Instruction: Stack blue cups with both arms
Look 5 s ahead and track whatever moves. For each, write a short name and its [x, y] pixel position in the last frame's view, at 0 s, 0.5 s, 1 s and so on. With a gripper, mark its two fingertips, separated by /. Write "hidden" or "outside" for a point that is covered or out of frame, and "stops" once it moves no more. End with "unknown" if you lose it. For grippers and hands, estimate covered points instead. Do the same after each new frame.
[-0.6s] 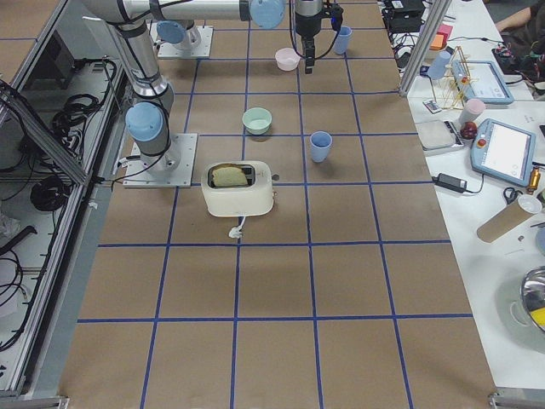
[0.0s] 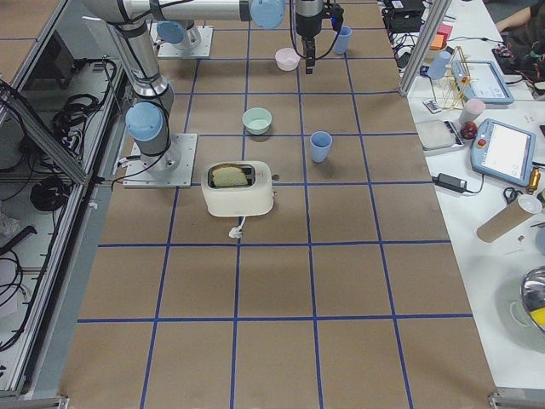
left gripper: [309, 73]/[308, 65] [309, 74]/[309, 65] [310, 74]/[309, 65] [310, 75]/[310, 67] [312, 84]/[312, 75] [315, 98]/[314, 89] [319, 121]/[318, 110] [323, 143]/[322, 132] [325, 151]/[324, 141] [325, 148]/[325, 141] [326, 145]/[326, 140]
right gripper: outside outside outside [350, 41]/[349, 33] [346, 41]/[345, 35] [342, 47]/[341, 42] [337, 63]/[337, 58] [332, 78]/[332, 73] outside outside outside

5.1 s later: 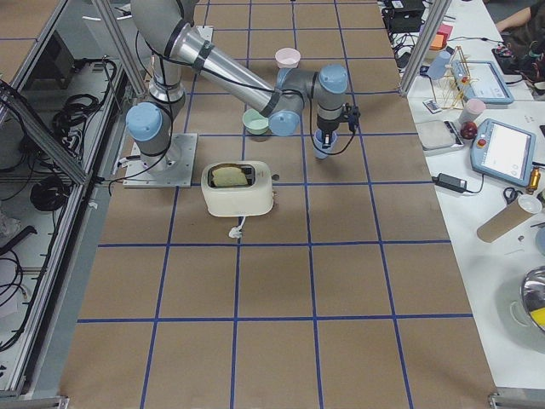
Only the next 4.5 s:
blue cup: [324, 144] [327, 107] [330, 78] [331, 68] [332, 62] [331, 67] [330, 73] stops
left gripper: [326, 144]/[326, 140] [328, 107]/[328, 102] [330, 77]/[330, 73] [331, 67]/[331, 63] [332, 61]/[332, 57] [333, 65]/[333, 61] [334, 69]/[333, 65] [325, 68]/[324, 63] [313, 65]/[313, 58] [307, 63]/[306, 55]

